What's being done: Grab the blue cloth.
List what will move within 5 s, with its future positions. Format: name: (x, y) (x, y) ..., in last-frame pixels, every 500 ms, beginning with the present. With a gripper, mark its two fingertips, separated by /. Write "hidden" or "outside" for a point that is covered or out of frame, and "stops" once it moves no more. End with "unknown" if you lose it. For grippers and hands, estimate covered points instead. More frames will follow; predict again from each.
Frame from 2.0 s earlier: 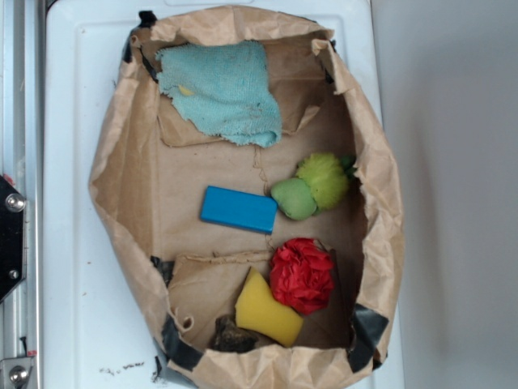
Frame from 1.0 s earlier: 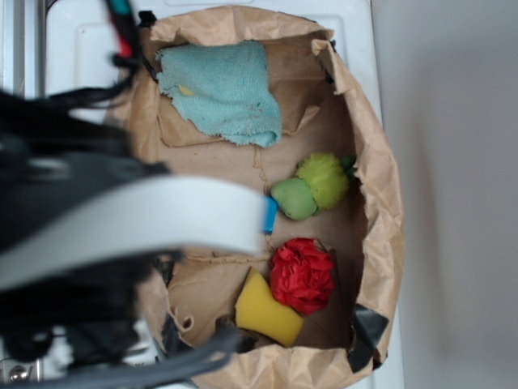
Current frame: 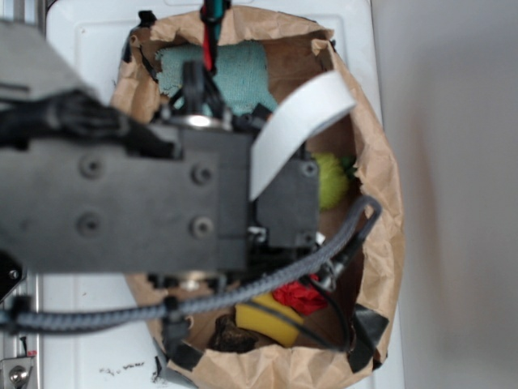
black robot gripper: (227, 158)/(283, 227) (249, 153)/(304, 217) (263, 150)/(316, 211) (239, 107)/(294, 165) (267, 109)/(317, 162) (257, 103)/(307, 154) (247, 96)/(297, 146) (233, 85)/(283, 136) (225, 79)/(275, 130) (222, 79)/(270, 130) (220, 79)/(267, 130)

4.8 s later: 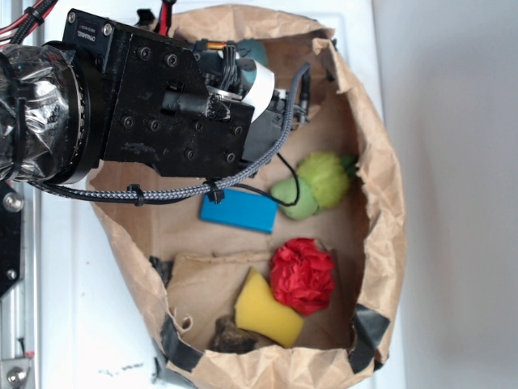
light blue cloth: (222, 91) (222, 91) (222, 91) (222, 91) (222, 91) (222, 91) (222, 91) (222, 91) (224, 92) (216, 100) (209, 107)
black robot gripper: (220, 79)/(267, 130) (220, 79)/(267, 130) (221, 82)/(264, 128) (233, 83)/(275, 126) (250, 86)/(290, 130) (267, 91)/(304, 134) (266, 90)/(301, 134) (259, 100)/(278, 123) (261, 107)/(270, 117) (231, 105)/(240, 115) (201, 104)/(210, 113)

